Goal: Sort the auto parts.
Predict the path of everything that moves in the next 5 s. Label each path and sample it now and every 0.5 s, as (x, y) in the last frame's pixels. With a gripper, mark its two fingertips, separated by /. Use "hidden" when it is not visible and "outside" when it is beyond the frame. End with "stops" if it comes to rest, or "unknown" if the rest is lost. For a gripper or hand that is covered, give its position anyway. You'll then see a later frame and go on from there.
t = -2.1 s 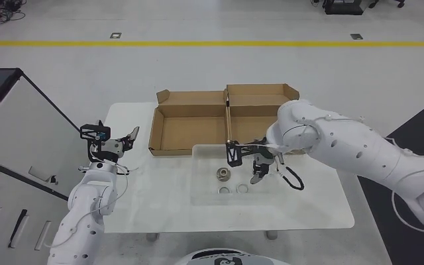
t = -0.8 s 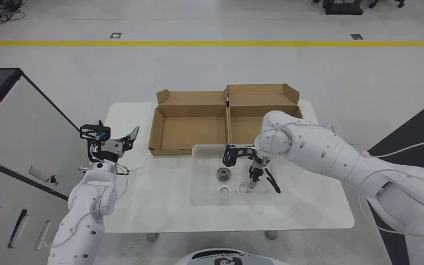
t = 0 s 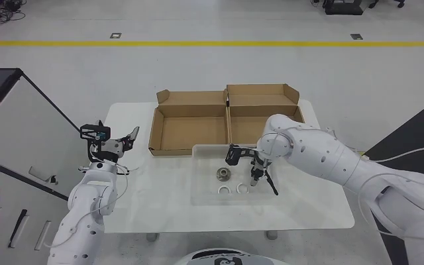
small silver bolt: hidden hidden hidden hidden (252, 174) (252, 174) (252, 174) (251, 175) (247, 177) (247, 170) (248, 163)
robot's right gripper: (253, 186)/(259, 162) (253, 181)/(260, 161) (254, 177)/(258, 163) (253, 175)/(258, 163) (253, 174)/(257, 164) (252, 173)/(256, 165) (255, 170)/(255, 169) (253, 171)/(253, 170) (248, 178)/(248, 178) (247, 180)/(247, 180) (251, 156)/(251, 156)

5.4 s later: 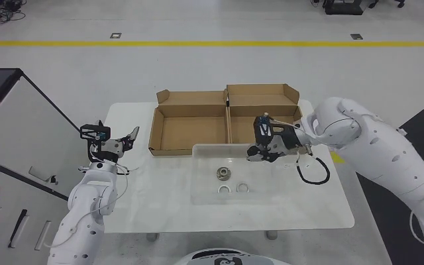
small silver bolt: (248, 158) (241, 161) (239, 162) (237, 159) (259, 155) (319, 153) (307, 156) (308, 166) (350, 171) (322, 167) (294, 163)
robot's right gripper: (248, 156)/(248, 155) (240, 160)/(240, 160) (238, 160)/(238, 160) (228, 156)/(228, 156) (241, 152)/(240, 151) (316, 152)/(315, 152) (307, 157)/(306, 157) (295, 164)/(294, 164) (300, 161)/(298, 160) (273, 157)/(272, 156) (304, 156)/(303, 155)

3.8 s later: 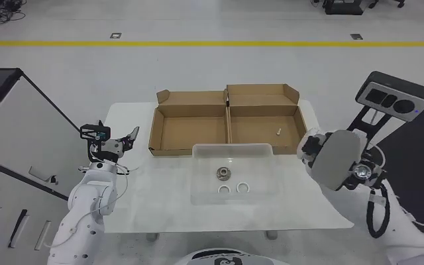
small silver bolt: (362, 172) (334, 168) (306, 165) (278, 161) (277, 161) (276, 162) (299, 127) (313, 96) (300, 89) (276, 106) (269, 111)
robot's right gripper: (346, 169)/(344, 169) (254, 157)/(254, 157) (317, 153)/(315, 153) (269, 159)/(268, 159) (268, 160)/(267, 159) (268, 160)/(267, 159) (286, 124)/(286, 124) (316, 94)/(316, 93) (296, 87)/(296, 87) (273, 109)/(273, 109) (270, 109)/(270, 109)

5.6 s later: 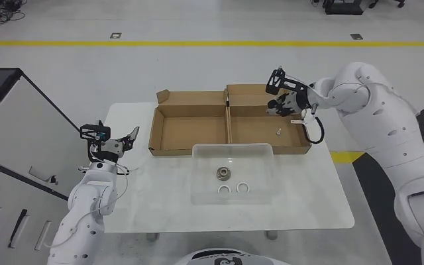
small silver bolt: (268, 111) (262, 116) (259, 119) hidden hidden hidden hidden (266, 139) stops
robot's right gripper: (269, 110)/(269, 109) (263, 114)/(264, 114) (264, 118)/(265, 118) (267, 125)/(267, 125) (269, 133)/(269, 133) (269, 137)/(270, 137) (266, 139)/(272, 135) (253, 133)/(273, 117) (250, 119)/(267, 99) (248, 115)/(259, 93) (257, 122)/(263, 96)

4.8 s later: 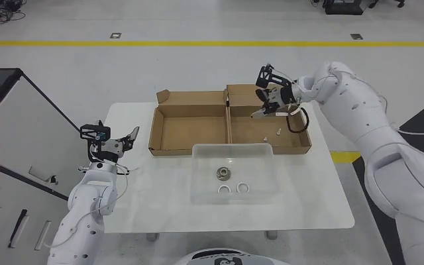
robot's left gripper: (97, 123)/(140, 129) (97, 123)/(140, 129) (97, 123)/(140, 129) (97, 123)/(140, 129) (102, 114)/(146, 125) (145, 109)/(175, 142) (183, 112)/(197, 152) (212, 125)/(220, 166) (223, 139)/(229, 180) (230, 145)/(239, 183) (233, 148)/(241, 187)
robot's right gripper: (251, 119)/(260, 94) (266, 126)/(270, 99) (287, 136)/(289, 105) (294, 136)/(296, 107) stops

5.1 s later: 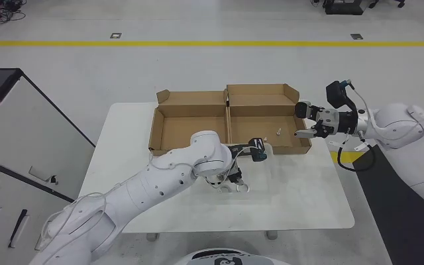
white plastic ring: (242, 188) (242, 188) (242, 188) (242, 188) (242, 188) (242, 188) (243, 187) (243, 186) (243, 186) (243, 186) (245, 179)
robot's left gripper: (233, 148)/(241, 187) (235, 145)/(242, 184) (241, 150)/(245, 188) (242, 159)/(245, 187) (241, 170)/(243, 189) (241, 174)/(242, 189) (242, 172)/(242, 185) (242, 174)/(242, 186) (242, 174)/(243, 186) (242, 179)/(242, 183) (244, 174)/(244, 174)

